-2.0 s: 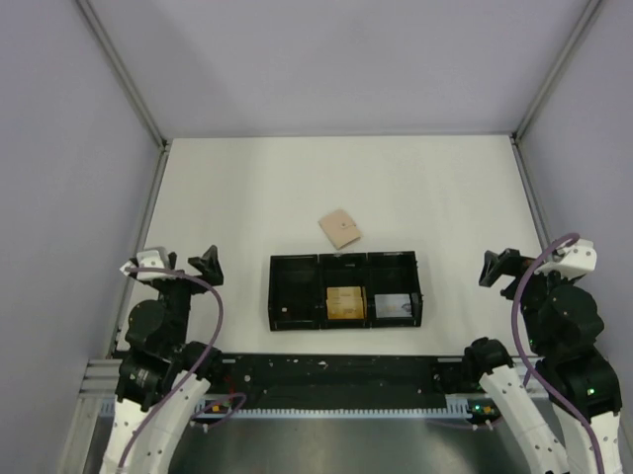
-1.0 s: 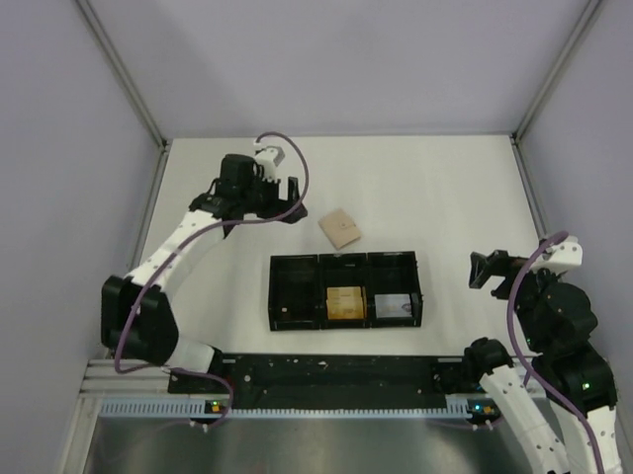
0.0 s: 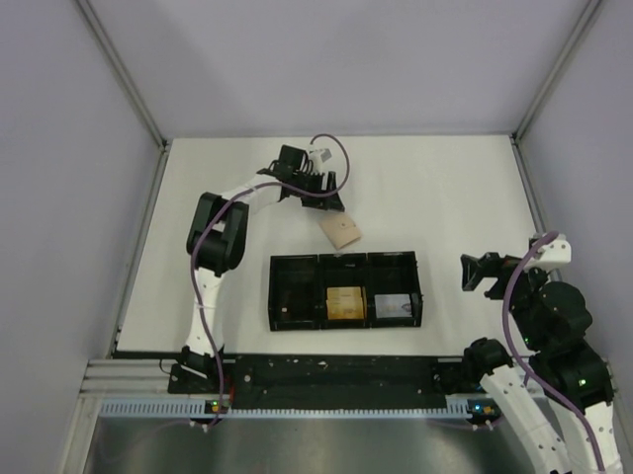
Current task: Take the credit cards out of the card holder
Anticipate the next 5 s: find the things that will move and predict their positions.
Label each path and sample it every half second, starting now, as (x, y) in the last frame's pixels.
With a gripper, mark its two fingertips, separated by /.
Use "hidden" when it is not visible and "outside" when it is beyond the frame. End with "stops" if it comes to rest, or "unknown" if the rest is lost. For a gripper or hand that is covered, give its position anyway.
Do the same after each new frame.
beige card holder: (340, 228) (339, 229) (316, 231) (251, 252) (240, 263) stops
black three-compartment tray: (345, 290) (345, 290) (345, 290) (345, 290) (345, 290) (345, 290) (345, 290) (345, 289) (343, 271) (348, 244) (356, 223)
robot's left gripper: (328, 208)/(343, 209) (332, 215)/(340, 216) (308, 218)/(308, 218) (231, 251)/(231, 251) (205, 283)/(223, 265) (187, 245)/(216, 231) (193, 255)/(226, 248) stops
robot's right gripper: (464, 254)/(505, 255) (462, 255)/(503, 255) (460, 255)/(501, 253) (455, 257)/(495, 253) (428, 260)/(463, 248) (362, 283)/(393, 269) (344, 267)/(378, 259) (353, 260)/(386, 257) (349, 249)/(379, 250) (358, 221)/(387, 227) (368, 202)/(396, 212)

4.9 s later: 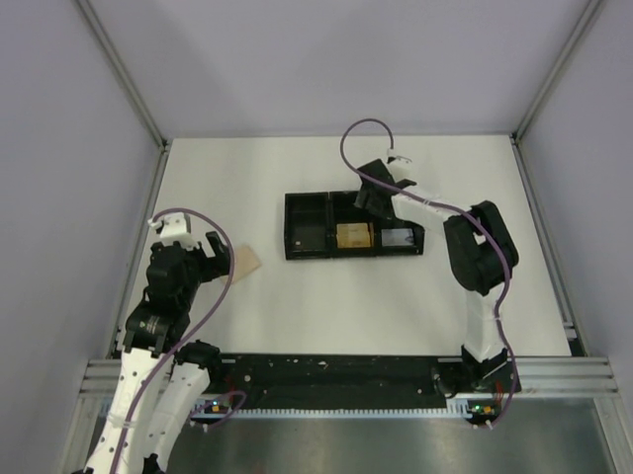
beige card holder: (238, 265) (238, 265) (238, 265) (238, 265) (239, 265) (252, 266) (291, 283) (326, 308) (325, 308) (327, 307) (330, 303)
black three-compartment tray: (354, 224) (369, 215) (390, 212) (399, 210) stops
robot's left gripper: (193, 255)/(227, 248) (194, 255)/(228, 249) (197, 257)/(231, 251) (203, 258)/(237, 253) (212, 257)/(245, 248) (226, 258)/(249, 251) (300, 272)/(312, 275) (289, 278)/(315, 279) (263, 300)/(283, 288) (257, 302)/(278, 290) (273, 303)/(296, 294)
robot's right gripper: (368, 204)/(395, 214) (391, 202)/(419, 209) (407, 201)/(438, 197) (410, 192)/(440, 184) (395, 182)/(429, 175) (369, 239)/(397, 232) (367, 247)/(394, 239) (355, 274)/(376, 261) (326, 308)/(336, 293) (324, 304)/(330, 294) (331, 292)/(331, 292)

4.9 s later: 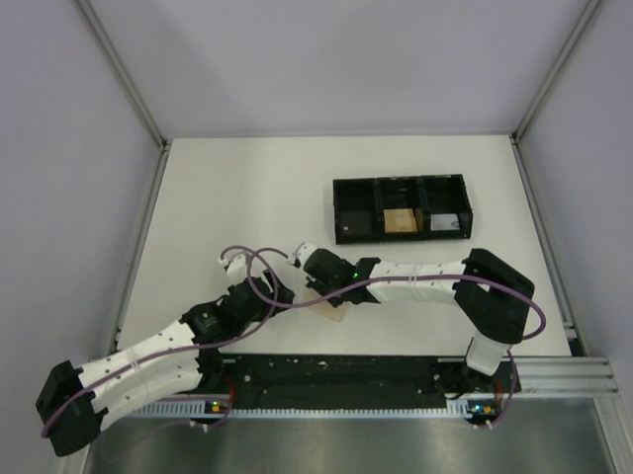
beige card holder: (329, 302) (333, 305) (337, 308) (343, 307) (344, 303) stops
robot's left gripper: (269, 303)/(292, 293) (297, 302)/(319, 295) (315, 304)/(334, 296) (322, 302)/(332, 300) (325, 294)/(334, 293) (320, 281)/(332, 281) (311, 289)/(324, 287) (326, 297)/(337, 296) stops
robot's right gripper: (330, 292)/(330, 292) (347, 297)/(347, 297) (344, 299)/(344, 299) (362, 292)/(363, 292) (379, 289)/(395, 290) (346, 284)/(356, 284) (344, 292)/(355, 292) (359, 299)/(369, 300) (349, 299)/(357, 299) (352, 300)/(360, 301) (346, 299)/(354, 300)

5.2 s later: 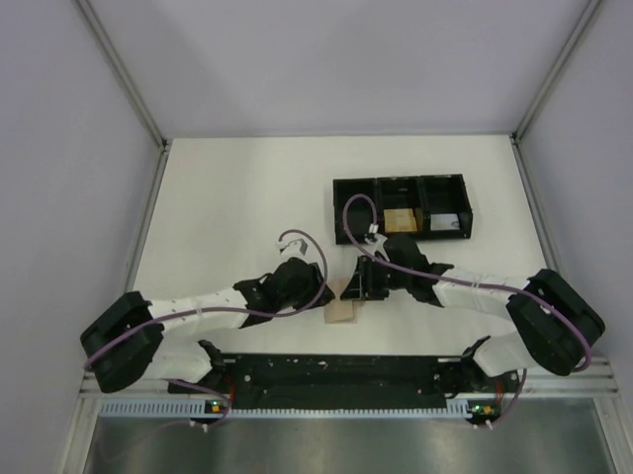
beige card holder: (341, 301) (341, 301) (333, 301) (334, 301) (326, 300) (324, 300) (328, 297) stops
robot's left gripper: (320, 298)/(333, 295) (302, 282)/(316, 278) (297, 283)/(310, 280) (308, 294)/(313, 292) (310, 299)/(317, 297) (310, 306)/(313, 306) (303, 307)/(304, 306) stops
robot's right gripper: (341, 297)/(349, 297) (318, 287)/(327, 287) (301, 295)/(315, 293) (310, 289)/(316, 288) (292, 294)/(305, 293) (291, 294)/(301, 294) (307, 279)/(317, 279) (332, 280)/(346, 280) (334, 278)/(350, 277) (328, 286)/(343, 285) (302, 292)/(316, 290)

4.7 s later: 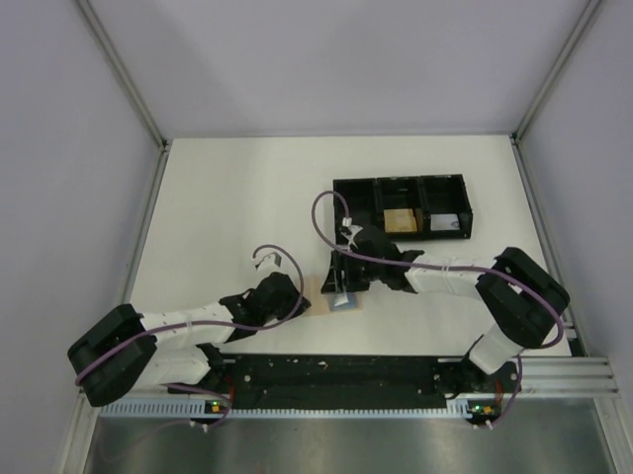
robot's left gripper: (307, 304)/(308, 303) (306, 304)/(307, 303) (306, 304)/(307, 303) (306, 304)/(307, 303) (306, 304)/(307, 304) (306, 305)/(308, 304) (297, 299)/(302, 297) (291, 297)/(295, 295) (300, 300)/(304, 298) (303, 305)/(306, 304) (304, 307)/(307, 305)
robot's right gripper: (322, 291)/(336, 289) (309, 287)/(323, 284) (331, 280)/(348, 279) (333, 286)/(350, 285) (332, 288)/(346, 287) (323, 288)/(335, 287) (311, 289)/(323, 289) (298, 288)/(310, 287) (305, 277)/(318, 276) (335, 284)/(349, 283) (339, 289)/(352, 288)

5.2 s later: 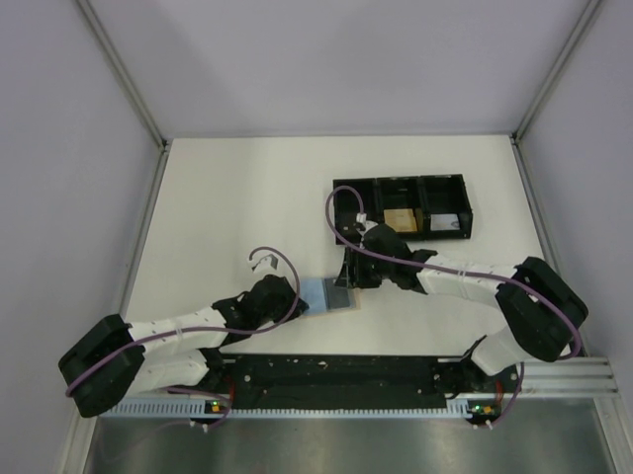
robot's left gripper: (304, 307)/(307, 305) (304, 307)/(307, 305) (304, 307)/(307, 305) (304, 307)/(307, 305) (305, 303)/(311, 301) (313, 293)/(321, 291) (316, 297)/(321, 296) (321, 295)/(322, 295) stops
robot's right gripper: (337, 284)/(349, 284) (335, 287)/(346, 287) (336, 288)/(348, 287) (332, 290)/(343, 289) (324, 291)/(335, 291) (330, 288)/(341, 288) (337, 293)/(345, 293) (338, 293)/(344, 293) (338, 294)/(345, 294) stops

